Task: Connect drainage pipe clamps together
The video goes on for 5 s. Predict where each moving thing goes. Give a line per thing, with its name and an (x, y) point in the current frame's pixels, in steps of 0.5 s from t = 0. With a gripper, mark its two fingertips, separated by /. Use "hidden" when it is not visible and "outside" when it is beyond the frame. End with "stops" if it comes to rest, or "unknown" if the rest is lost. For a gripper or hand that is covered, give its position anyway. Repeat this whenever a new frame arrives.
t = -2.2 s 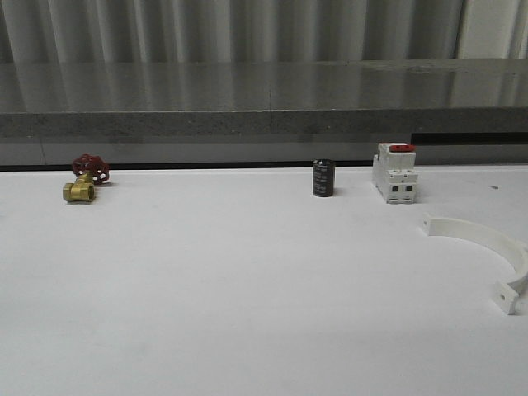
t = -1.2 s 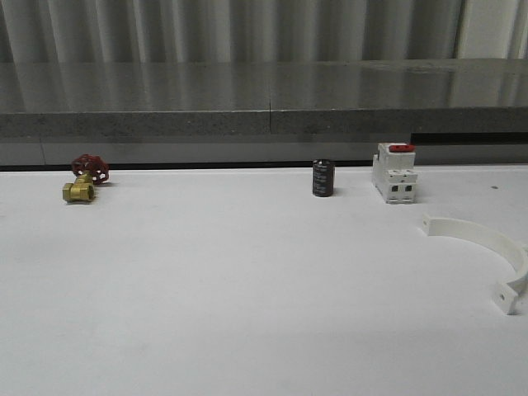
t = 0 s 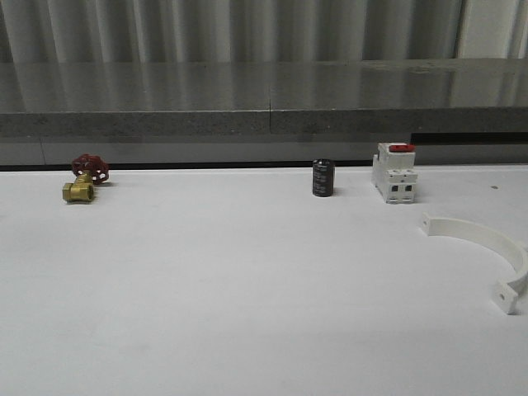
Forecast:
white half-ring pipe clamp: hidden hidden hidden hidden hidden hidden hidden hidden (137, 187) (185, 207) (202, 238)
robot's left gripper: outside outside outside outside outside outside outside outside (102, 201)/(117, 200) (138, 220)/(153, 218) (168, 252)/(182, 250)

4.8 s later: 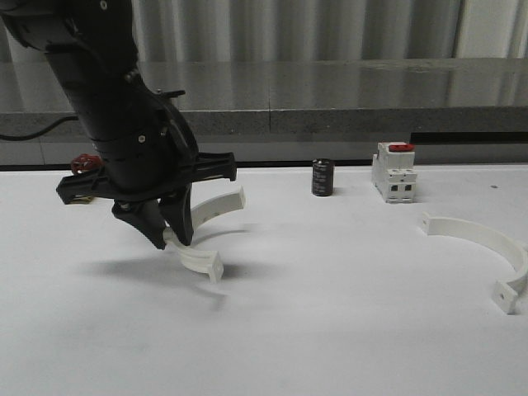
white half-ring pipe clamp: (204, 234) (199, 243) (196, 252) (200, 262) stops
robot's left gripper: (168, 245)/(183, 244) (164, 254)/(179, 252) (161, 263)/(176, 262) (143, 263)/(196, 258) (86, 125)/(140, 126) outside outside stops

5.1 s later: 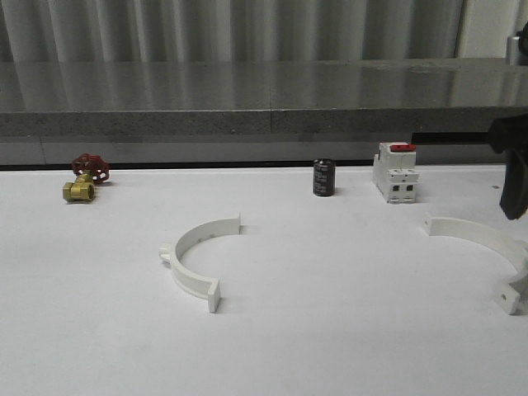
white half-ring pipe clamp: (481, 262) (477, 263) (474, 264) (467, 256) (408, 234) (318, 222) (291, 241) (274, 255) (263, 257) (258, 261) (257, 262)
robot's right gripper: (526, 212)/outside (498, 245)/outside (502, 261)/outside (505, 252)/(524, 252) (459, 231)/(479, 232) (348, 223)/(368, 223) (314, 236)/(333, 237) (295, 256)/(315, 258) (285, 256)/(304, 260) (280, 260)/(301, 264) (275, 251)/(316, 258)

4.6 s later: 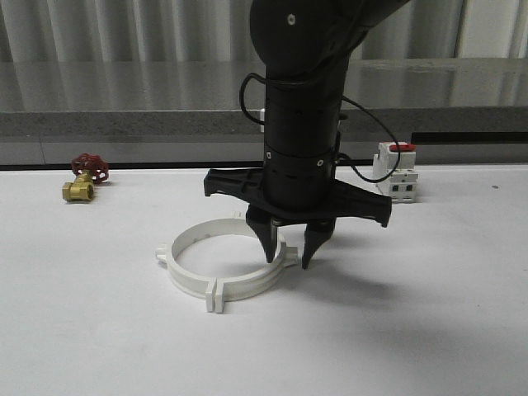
robot's right gripper: (276, 259)/(305, 265) (274, 241)/(316, 246) (370, 70)/(414, 70) outside outside stops

